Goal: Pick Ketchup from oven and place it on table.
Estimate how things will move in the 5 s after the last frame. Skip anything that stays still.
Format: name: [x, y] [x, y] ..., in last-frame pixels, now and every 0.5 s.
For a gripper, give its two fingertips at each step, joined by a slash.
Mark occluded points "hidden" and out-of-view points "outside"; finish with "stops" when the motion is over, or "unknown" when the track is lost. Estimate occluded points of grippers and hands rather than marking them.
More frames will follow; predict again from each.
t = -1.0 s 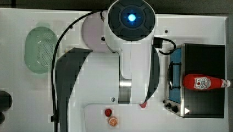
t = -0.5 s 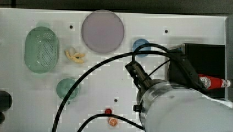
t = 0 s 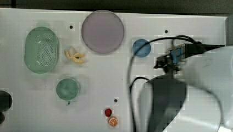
red ketchup bottle: hidden hidden [205, 82] [204, 81] [205, 80] [187, 75] hidden hidden [131, 67] hidden hidden
gripper: [176, 89]/[166, 66] [222, 101]/[221, 79] [217, 94]/[219, 74] [210, 89]/[212, 71] [211, 86]/[211, 72] [193, 77]/[189, 61] [122, 54]/[111, 40] [129, 72]/[121, 62] [128, 72]/[121, 63] [130, 74]/[120, 62] [128, 58]/[116, 43]

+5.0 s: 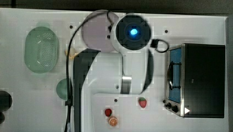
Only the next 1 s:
gripper: [129, 53]/[116, 36] [136, 54]/[121, 32] [141, 62]/[127, 41]

